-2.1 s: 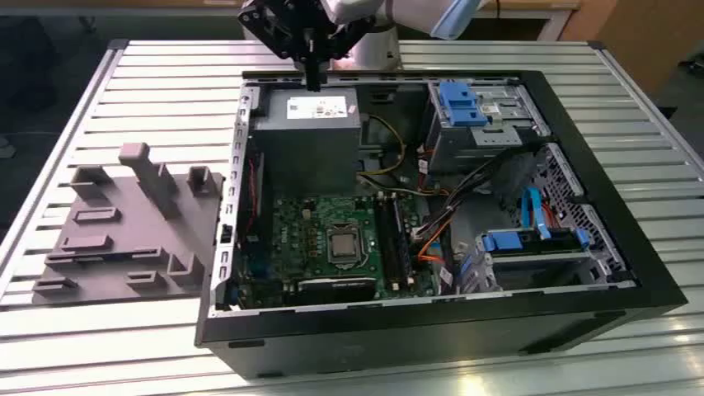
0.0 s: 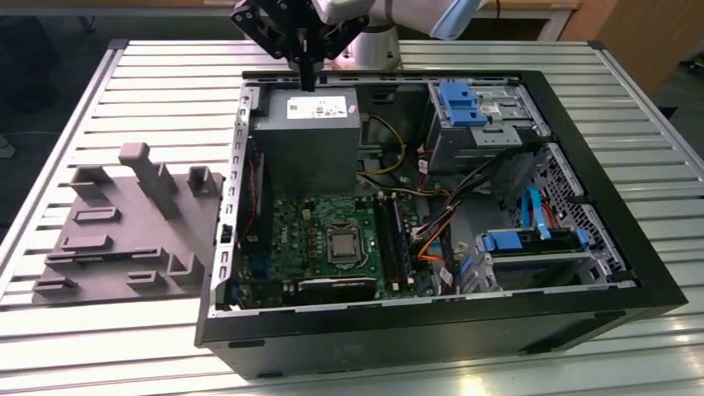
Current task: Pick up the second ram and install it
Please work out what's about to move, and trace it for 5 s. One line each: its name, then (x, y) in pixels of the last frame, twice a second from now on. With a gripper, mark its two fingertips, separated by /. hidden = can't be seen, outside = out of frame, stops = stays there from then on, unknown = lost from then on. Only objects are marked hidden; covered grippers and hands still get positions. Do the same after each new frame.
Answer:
gripper: (309, 91)/(309, 91) (307, 91)/(307, 91) (305, 91)/(305, 91) (303, 91)/(302, 91) (300, 91)/(300, 91) (298, 92)/(297, 92) (296, 92)/(295, 92) (294, 92)/(293, 92) (292, 92)/(291, 92) stops

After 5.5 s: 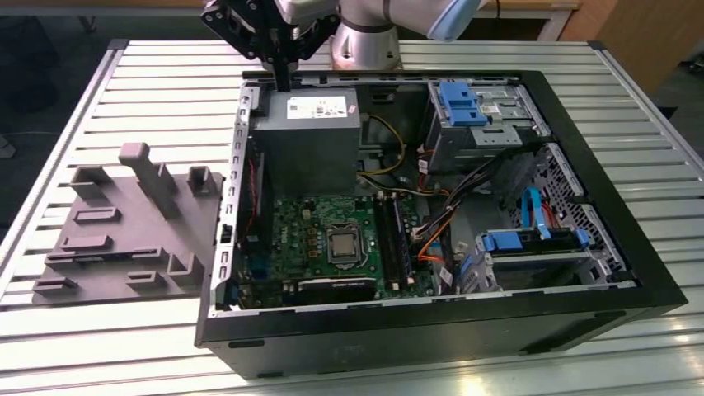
gripper: (286, 92)/(285, 92) (284, 92)/(283, 92) (282, 92)/(281, 92) (281, 92)/(280, 92) (279, 92)/(279, 92) (278, 92)/(277, 92) (277, 92)/(276, 92) (275, 92)/(274, 92) (272, 93)/(272, 93) (269, 93)/(269, 93) (266, 93)/(266, 93)

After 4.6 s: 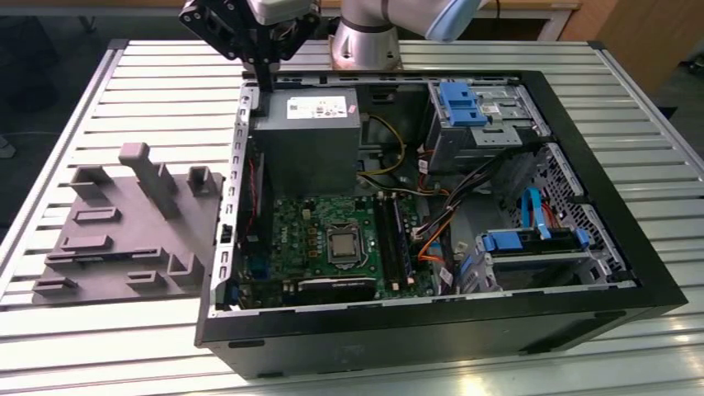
gripper: (269, 93)/(268, 93) (266, 93)/(265, 93) (264, 93)/(263, 93) (261, 93)/(261, 93) (259, 93)/(258, 93) (257, 93)/(256, 93) (254, 93)/(254, 93) (253, 93)/(252, 93) (250, 93)/(249, 93) stops

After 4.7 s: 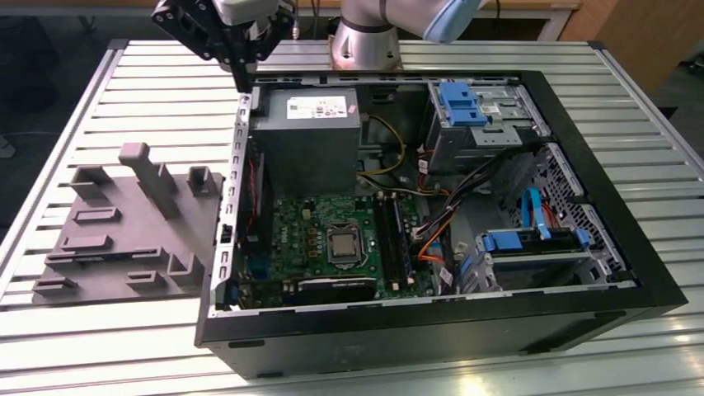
gripper: (247, 93)/(246, 93) (246, 93)/(245, 93) (245, 93)/(244, 93) (244, 93)/(243, 93) (242, 93)/(241, 93) (240, 94)/(240, 94) (238, 94)/(238, 94) (236, 94)/(236, 94) stops

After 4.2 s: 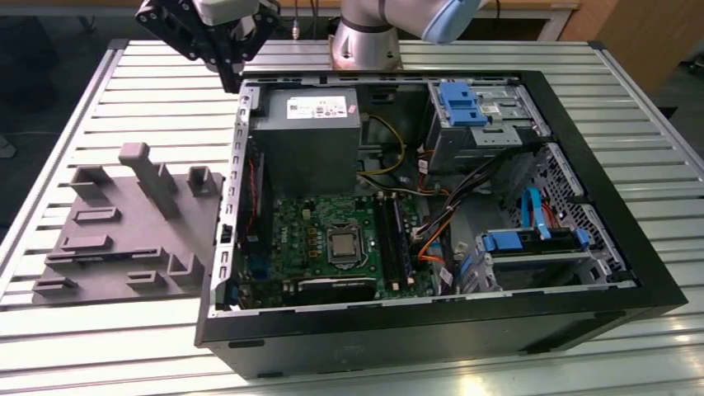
gripper: (234, 94)/(234, 94) (233, 94)/(232, 94) (231, 94)/(231, 94) (229, 94)/(229, 94) (228, 94)/(227, 94) (226, 94)/(225, 94) (224, 94)/(223, 94) (222, 94)/(221, 94) stops

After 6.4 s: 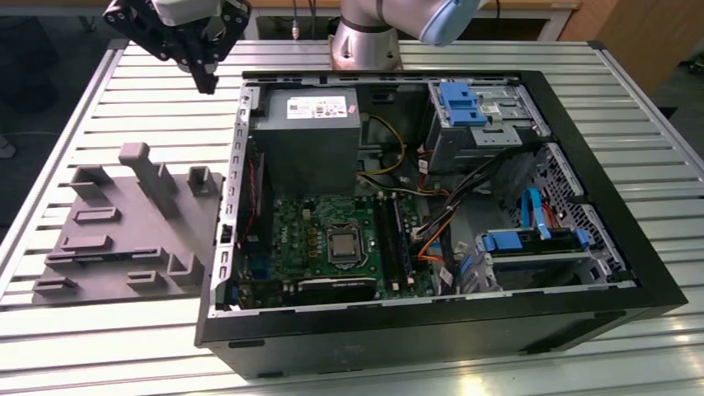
gripper: (210, 95)/(209, 95) (206, 95)/(205, 95) (203, 95)/(202, 95) (199, 95)/(198, 95) (196, 95)/(195, 95) (193, 95)/(193, 95) (191, 96)/(190, 96) (189, 96)/(189, 96) (188, 98)/(188, 98) stops

